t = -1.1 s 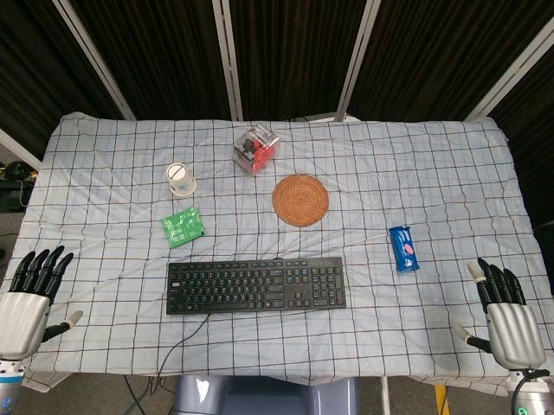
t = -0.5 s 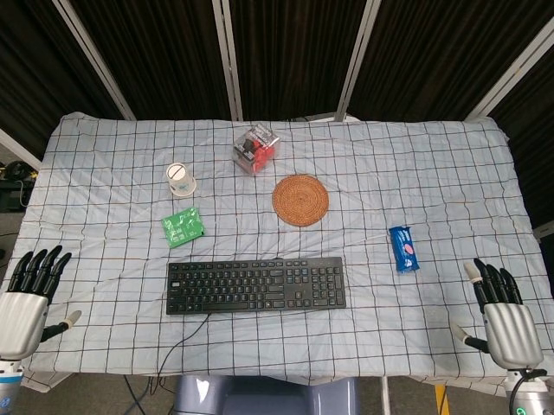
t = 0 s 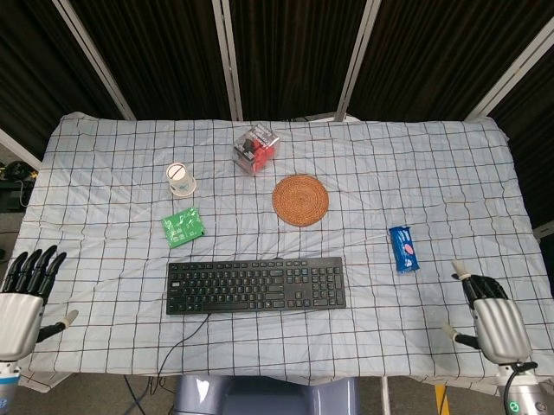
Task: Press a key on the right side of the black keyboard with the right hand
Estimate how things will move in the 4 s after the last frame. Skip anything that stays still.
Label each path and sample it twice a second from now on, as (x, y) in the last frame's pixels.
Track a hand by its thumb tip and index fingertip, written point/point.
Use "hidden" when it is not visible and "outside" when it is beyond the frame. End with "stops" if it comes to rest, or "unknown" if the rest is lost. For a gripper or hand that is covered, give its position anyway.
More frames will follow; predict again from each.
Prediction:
left robot hand: (76, 312)/(65, 253) (72, 308)/(57, 249) stops
right robot hand: (444, 325)/(454, 262) (383, 316)/(378, 259) (330, 330)/(310, 282) (317, 328)/(299, 290) (315, 327)/(299, 295) (313, 325)/(299, 295) (312, 324)/(299, 295) (319, 314)/(306, 280) (330, 297)/(319, 256)

